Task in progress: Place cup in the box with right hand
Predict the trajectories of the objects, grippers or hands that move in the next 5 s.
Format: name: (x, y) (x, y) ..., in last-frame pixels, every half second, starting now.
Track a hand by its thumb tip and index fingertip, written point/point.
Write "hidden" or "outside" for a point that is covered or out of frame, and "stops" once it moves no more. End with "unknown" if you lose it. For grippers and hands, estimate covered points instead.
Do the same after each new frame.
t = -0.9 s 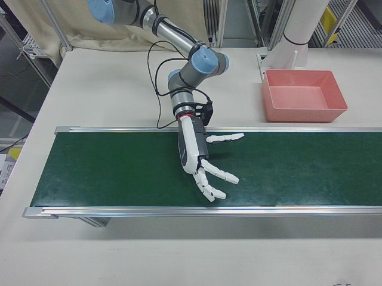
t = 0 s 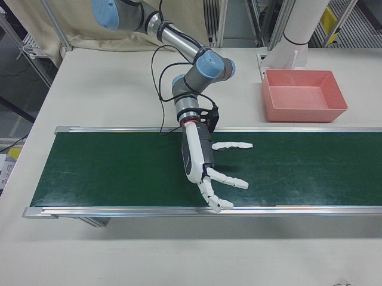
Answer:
blue plastic cup: hidden hidden hidden hidden (371, 164) (329, 164) (292, 163) (264, 162) (236, 161) (249, 136) (279, 102)
white robot hand: (252, 145)/(247, 186) (252, 142)/(248, 189) (254, 143)/(249, 191) (255, 145)/(250, 191) (257, 146)/(251, 191) (258, 145)/(254, 188) (257, 145)/(255, 185) (248, 147)/(250, 182) (240, 148)/(245, 178) (257, 124)/(266, 150) (283, 89)/(298, 112)

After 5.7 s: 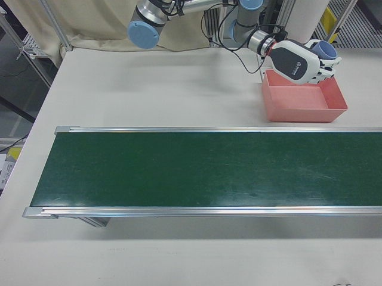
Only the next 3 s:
blue plastic cup: (319, 54) (318, 59) (319, 70) (321, 86) (323, 101) (324, 108) (324, 108)
white robot hand: (319, 41)/(341, 59) (321, 44)/(341, 64) (304, 54)/(321, 77) (275, 68)/(285, 95) (245, 83)/(249, 114) (183, 97)/(176, 132) (119, 107)/(101, 144)

